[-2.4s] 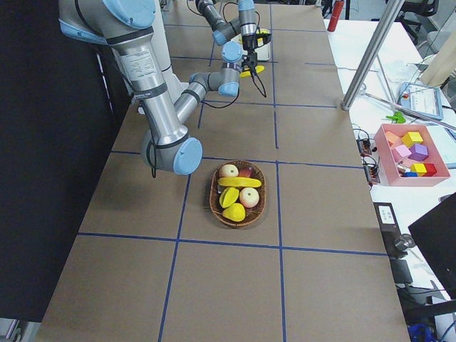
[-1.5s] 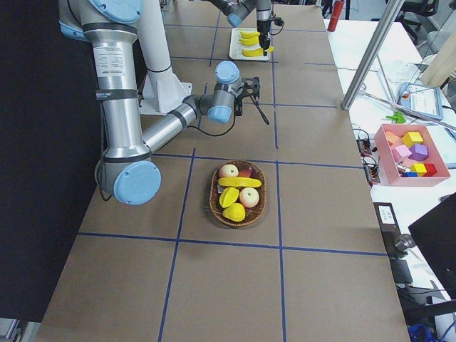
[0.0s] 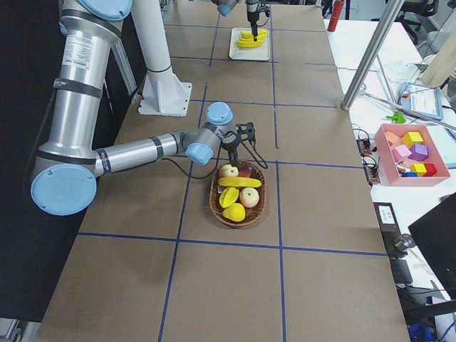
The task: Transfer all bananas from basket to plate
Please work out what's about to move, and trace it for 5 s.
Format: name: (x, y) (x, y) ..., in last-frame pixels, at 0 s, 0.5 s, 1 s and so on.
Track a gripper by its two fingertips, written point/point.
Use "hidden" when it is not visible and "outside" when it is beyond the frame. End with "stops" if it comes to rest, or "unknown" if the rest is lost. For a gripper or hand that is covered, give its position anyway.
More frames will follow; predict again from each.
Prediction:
yellow banana: (239, 182) (239, 182) (239, 182) (239, 182) (239, 182) (239, 182) (240, 181) (244, 170) (248, 156) (257, 121) (257, 92)
robot's left gripper: (252, 35)/(254, 42) (253, 35)/(254, 41) (253, 35)/(255, 41) (253, 35)/(255, 41) (253, 35)/(255, 41) (253, 35)/(255, 40) (253, 35)/(255, 40) (253, 35)/(255, 40) (253, 34)/(255, 40) (258, 40)/(261, 44) (259, 48)/(264, 48)
robot's right gripper: (234, 146)/(236, 164) (235, 162)/(236, 181) (242, 168)/(241, 187) (238, 169)/(238, 188) (234, 170)/(233, 189) (229, 171)/(228, 190) (228, 176)/(228, 188) (229, 174)/(228, 182) (234, 153)/(234, 161) (248, 117)/(249, 125) (242, 85)/(242, 93)

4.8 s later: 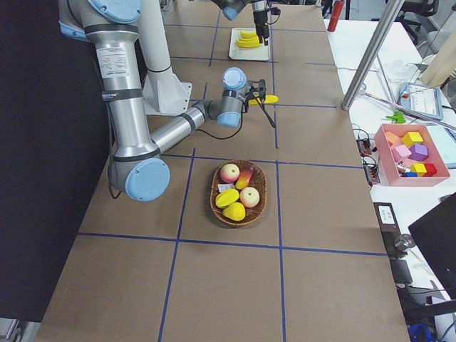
yellow banana: (261, 100) (252, 81) (248, 71) (247, 68) (247, 65) (247, 65) (247, 65) (251, 59) (256, 52) (260, 45) (258, 46)
robot's left gripper: (260, 45)/(265, 47) (255, 52)/(261, 50) (257, 63)/(264, 59) (254, 69)/(261, 66) (252, 70)/(259, 67) (249, 72)/(254, 70) (248, 74)/(251, 73) (250, 72)/(252, 71) (261, 68)/(264, 67) (266, 52)/(268, 52) (260, 43)/(261, 45)
robot's right gripper: (247, 98)/(247, 105) (236, 76)/(236, 83) (232, 69)/(233, 76) (232, 65)/(232, 72) (232, 64)/(233, 72) (233, 64)/(234, 72) (233, 64)/(234, 73) (231, 59)/(233, 77) (224, 56)/(226, 75) (232, 73)/(233, 91) (249, 99)/(252, 114)

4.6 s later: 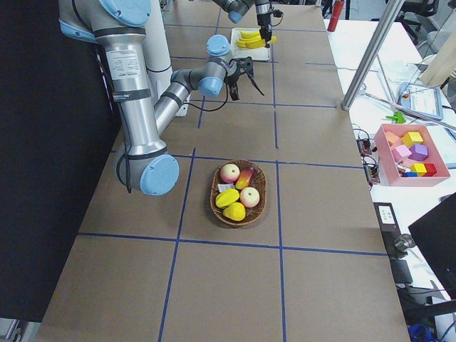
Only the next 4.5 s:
yellow banana: (261, 43) (256, 47) (253, 49) stops
robot's left gripper: (264, 48)/(266, 49) (258, 42)/(260, 44) (256, 34)/(259, 39) (259, 18)/(261, 22) outside/(260, 0) outside outside stops
robot's right gripper: (236, 82)/(238, 98) (253, 104)/(256, 119) (263, 132)/(269, 149) (262, 167)/(269, 186) (253, 198)/(259, 222) (253, 205)/(258, 230) (252, 215)/(255, 240) (252, 217)/(252, 243) (249, 217)/(248, 244) (248, 219)/(247, 246)

